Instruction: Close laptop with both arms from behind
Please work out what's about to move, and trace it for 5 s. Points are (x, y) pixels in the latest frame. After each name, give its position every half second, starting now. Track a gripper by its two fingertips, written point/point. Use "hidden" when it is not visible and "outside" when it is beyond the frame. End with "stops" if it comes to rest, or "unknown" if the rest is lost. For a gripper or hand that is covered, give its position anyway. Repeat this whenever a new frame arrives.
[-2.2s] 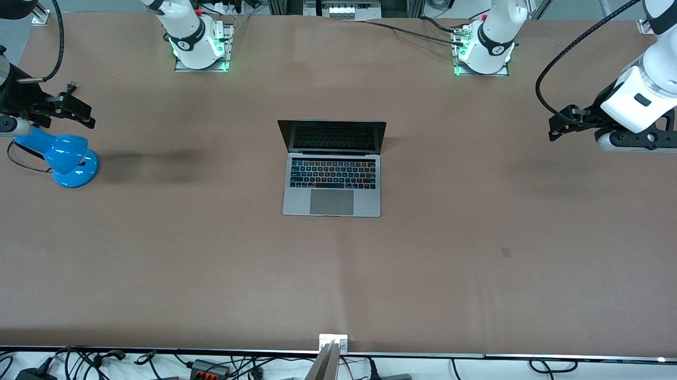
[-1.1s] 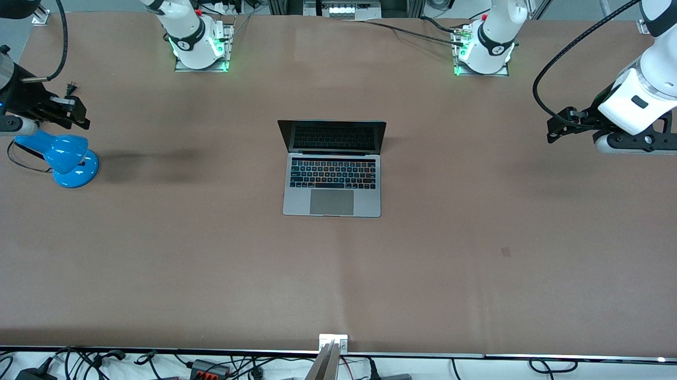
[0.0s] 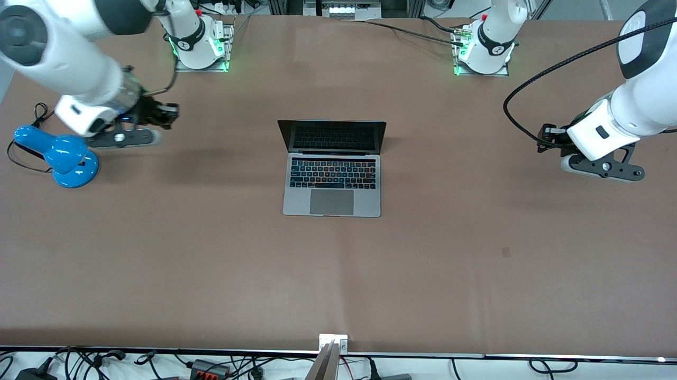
silver laptop: (332, 169) (332, 169) (332, 169) (332, 169) (332, 169) (332, 169) (332, 171) (332, 174) (332, 178) (332, 181) (332, 185)
robot's left gripper: (538, 149)/(561, 153) (508, 128)/(509, 128) (450, 100)/(450, 100) (413, 102)/(413, 102) (393, 118)/(393, 118) (377, 119)/(378, 119) (376, 127)/(376, 127) (375, 131)/(376, 131) (372, 144)/(373, 144) (367, 153)/(368, 154) (368, 167)/(368, 167)
robot's right gripper: (169, 126)/(169, 126) (228, 115)/(228, 115) (246, 100)/(247, 100) (269, 94)/(269, 94) (284, 103)/(285, 102) (282, 103)/(282, 103) (285, 116)/(286, 116) (292, 129)/(292, 129) (293, 141)/(293, 141) (287, 155)/(288, 155) (293, 172)/(294, 172)

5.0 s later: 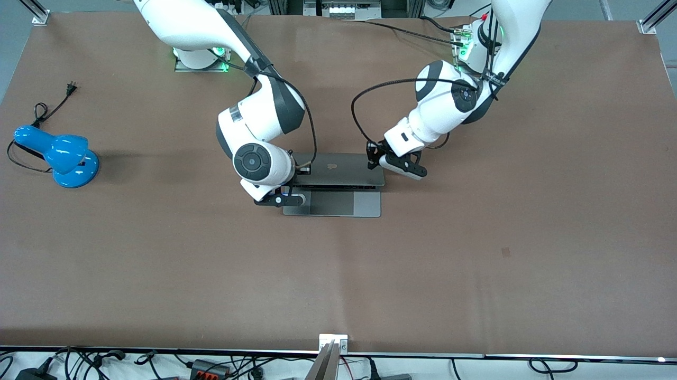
robot's left gripper: (368, 166)/(368, 167) (371, 189)/(372, 189) (367, 200)/(367, 201) (365, 203)/(365, 203) (365, 203)/(365, 203) (367, 202)/(367, 202) (408, 184)/(409, 184) (470, 160)/(490, 168) (511, 145)/(552, 155) (532, 160)/(574, 167) (538, 149)/(580, 154)
robot's right gripper: (293, 171)/(293, 171) (295, 186)/(295, 186) (299, 197)/(299, 197) (302, 203)/(303, 203) (303, 204)/(303, 204) (304, 206)/(304, 206) (259, 209)/(270, 209) (193, 207)/(227, 213) (116, 205)/(154, 210) (56, 192)/(95, 198) (32, 177)/(74, 178)

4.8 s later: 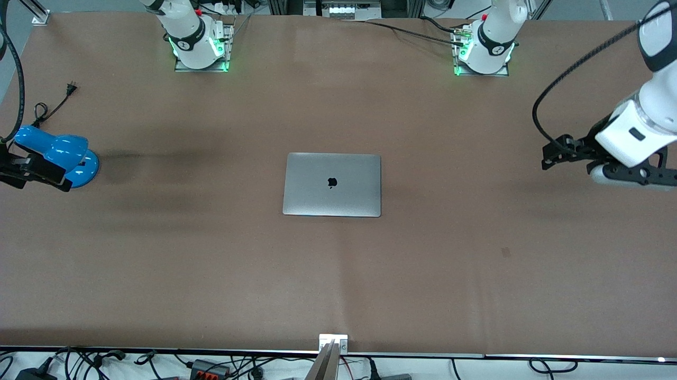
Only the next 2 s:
robot's left gripper: (544, 166)/(585, 170) (541, 146)/(582, 150) stops
robot's right gripper: (26, 184)/(69, 187) (42, 164)/(82, 165) (50, 135)/(90, 136) (48, 136)/(89, 137) (44, 134)/(85, 135)

